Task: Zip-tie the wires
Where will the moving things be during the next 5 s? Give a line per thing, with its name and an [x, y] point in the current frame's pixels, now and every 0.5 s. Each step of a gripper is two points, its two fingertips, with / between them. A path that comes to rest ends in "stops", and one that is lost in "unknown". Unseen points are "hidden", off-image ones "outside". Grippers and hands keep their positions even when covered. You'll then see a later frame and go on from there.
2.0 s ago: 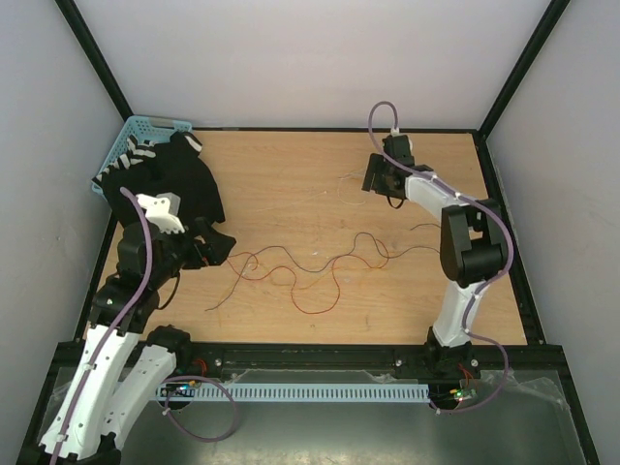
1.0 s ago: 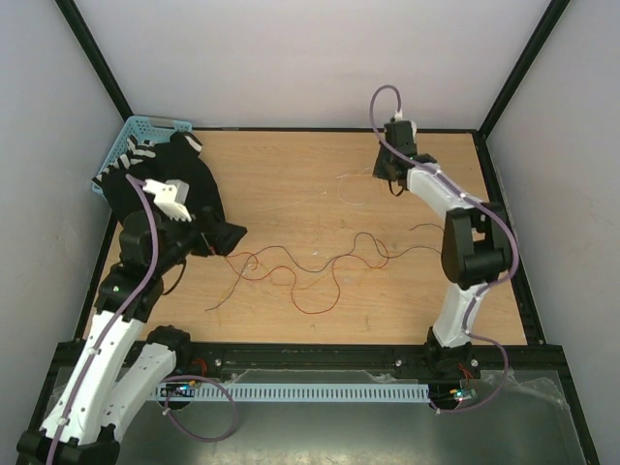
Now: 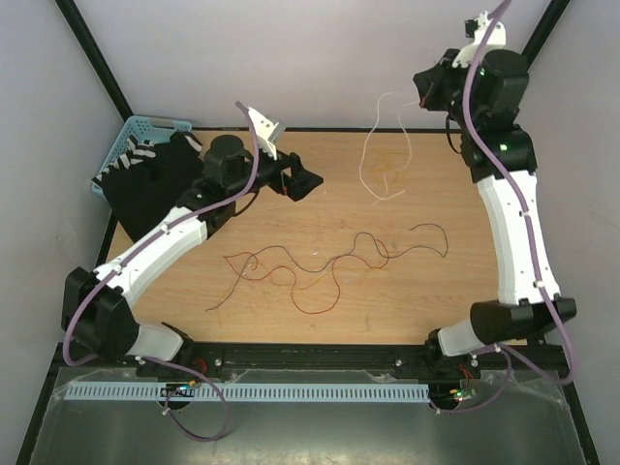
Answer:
white wire: [386, 148] [388, 149] [390, 151] [395, 163] [395, 148] [397, 168] [395, 180] [359, 242] [340, 251] [329, 255] [329, 256]
robot's left gripper: [298, 161]/[322, 179] [323, 152]/[345, 174] [348, 150]/[371, 171] [367, 162]/[373, 167] [367, 159]/[377, 169] [372, 161]/[372, 162] [344, 190]/[344, 190] [317, 237]/[317, 237] [266, 255]/[267, 255] [255, 261]/[256, 261] [252, 268]/[255, 267]
robot's right gripper: [418, 76]/[418, 76] [413, 101]/[413, 101] [416, 102]/[416, 102] [419, 105]/[419, 105] [418, 108]/[418, 108] [425, 106]/[425, 106] [456, 139]/[456, 139] [403, 229]/[403, 229] [353, 256]/[354, 255] [338, 241]/[366, 238] [351, 206]/[381, 206]

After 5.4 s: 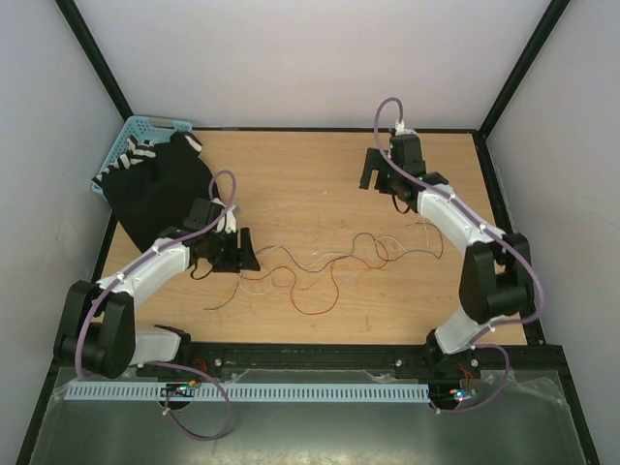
yellow wire: [386, 167] [386, 167] [386, 167] [386, 167] [386, 167] [386, 161] [382, 157] [379, 166] [391, 173] [393, 180] [392, 187]
robot's left gripper: [240, 270]/[259, 267] [221, 244]/[252, 244] [224, 236]/[254, 239] [226, 229]/[255, 233] [227, 229]/[256, 233] [228, 225]/[257, 228] [256, 185]/[282, 197] [284, 187]/[305, 209] [310, 192]/[330, 216] [313, 199]/[338, 216] [345, 207]/[364, 226]
robot's right gripper: [364, 180]/[393, 184] [367, 158]/[393, 165] [369, 151]/[385, 157] [376, 155]/[382, 157] [375, 161]/[382, 163] [380, 161]/[380, 161] [398, 99]/[398, 99] [386, 135]/[386, 135] [380, 149]/[380, 149] stops

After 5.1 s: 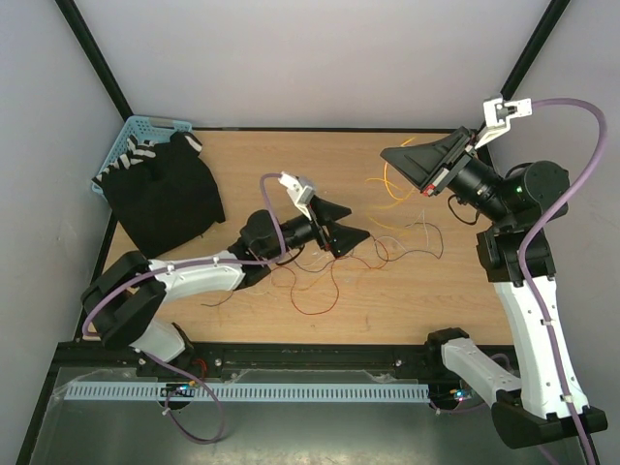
yellow wire: [392, 188] [391, 184] [389, 180] [393, 181] [374, 189] [337, 214] [319, 245] [314, 265] [314, 271] [314, 274] [316, 276]
robot's left gripper: [350, 209]/[367, 230] [353, 201]/[375, 221] [361, 196]/[383, 215] [376, 203]/[388, 216] [350, 227]/[350, 228] [265, 215]/[266, 215] [241, 251]/[242, 251] [229, 263]/[230, 263] [226, 264]/[227, 264] [226, 273]/[227, 274] [230, 271]/[235, 275]
robot's right gripper: [384, 149]/[384, 149] [387, 149]/[387, 149] [387, 149]/[387, 149] [389, 150]/[389, 150] [387, 152]/[387, 152] [364, 228]/[364, 228] [360, 261]/[360, 261] [358, 270]/[358, 270] [357, 280]/[357, 280] [357, 281]/[359, 281] [354, 271]/[367, 266]

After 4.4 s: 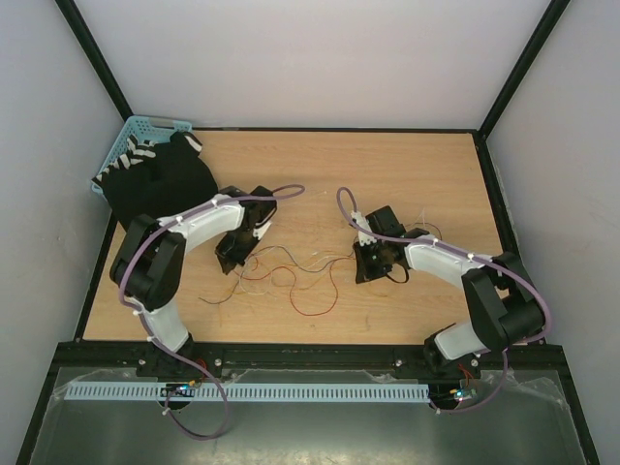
white zip tie: [291, 201] [291, 201] [291, 201] [291, 201] [291, 201] [291, 201] [291, 201] [291, 201] [293, 202] [309, 205] [324, 208]
robot's left gripper: [225, 272]/[226, 272] [231, 272]/[233, 274] [221, 261]/[242, 277] [210, 232]/[241, 248] [195, 217]/[232, 232] [191, 225]/[228, 241] [191, 225]/[227, 243] [190, 223]/[225, 241] [193, 222]/[228, 240] [199, 219]/[233, 231] [232, 196]/[255, 210]
robot's right gripper: [357, 281]/[358, 281] [355, 274]/[366, 270] [351, 260]/[373, 252] [347, 230]/[373, 227] [326, 187]/[347, 194] [312, 190]/[333, 196] [311, 187]/[331, 194] [315, 190]/[328, 194] [323, 192]/[323, 192] [314, 171]/[314, 171] [322, 130]/[322, 130]

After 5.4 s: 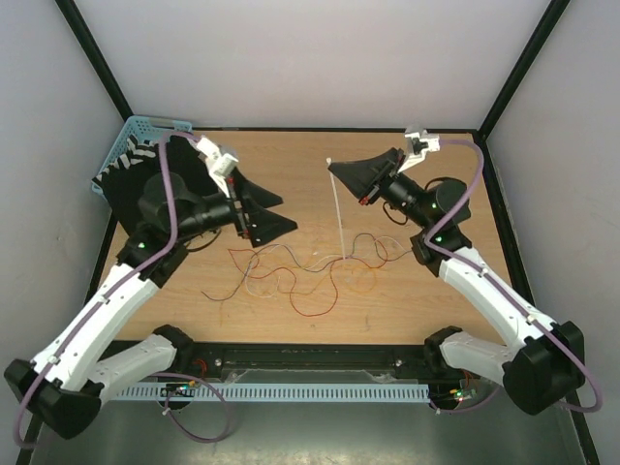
white zip tie: [337, 210] [333, 216] [330, 219] [329, 220] [328, 223] [328, 228] [327, 230] [326, 232] [319, 222] [302, 193] [303, 191]
robot's left gripper: [283, 200]/[296, 223] [322, 202]/[333, 221] [337, 215]/[338, 216] [336, 216]/[337, 217] [332, 215]/[335, 224] [298, 190]/[307, 211] [319, 196]/[324, 212] [321, 194]/[324, 201] [325, 195]/[325, 196] [304, 160]/[305, 160] [310, 159]/[310, 160]
robot's right gripper: [330, 164]/[330, 164] [324, 179]/[324, 179] [331, 175]/[331, 175] [329, 198]/[336, 187] [323, 201]/[323, 201] [319, 210]/[319, 210] [316, 212]/[316, 212] [315, 214]/[315, 214] [316, 217]/[322, 206] [334, 233]/[356, 212] [332, 277]/[352, 261]

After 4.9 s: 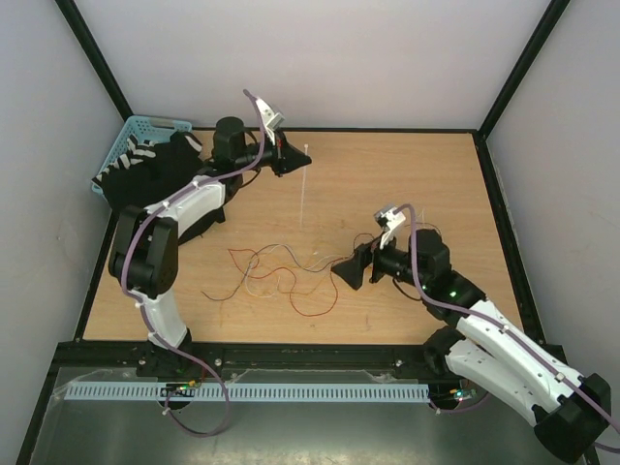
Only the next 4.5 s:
white zip tie: [303, 188] [304, 205] [305, 221] [307, 233] [306, 239] [305, 243] [303, 247] [304, 254] [305, 258] [307, 263]
robot's left gripper: [309, 158]/[310, 159] [311, 172]/[311, 173] [310, 202]/[310, 202] [312, 213]/[312, 214] [309, 226]/[309, 226] [309, 225]/[310, 225] [307, 232]/[307, 232] [308, 241]/[308, 241] [308, 247]/[308, 248] [309, 255]/[310, 256]
robot's right gripper: [332, 268]/[353, 252] [335, 311]/[352, 299] [334, 331]/[351, 319] [320, 323]/[338, 312] [307, 308]/[326, 298] [311, 309]/[331, 298] [308, 313]/[327, 301] [298, 288]/[319, 277] [299, 281]/[319, 269] [318, 278]/[336, 255]

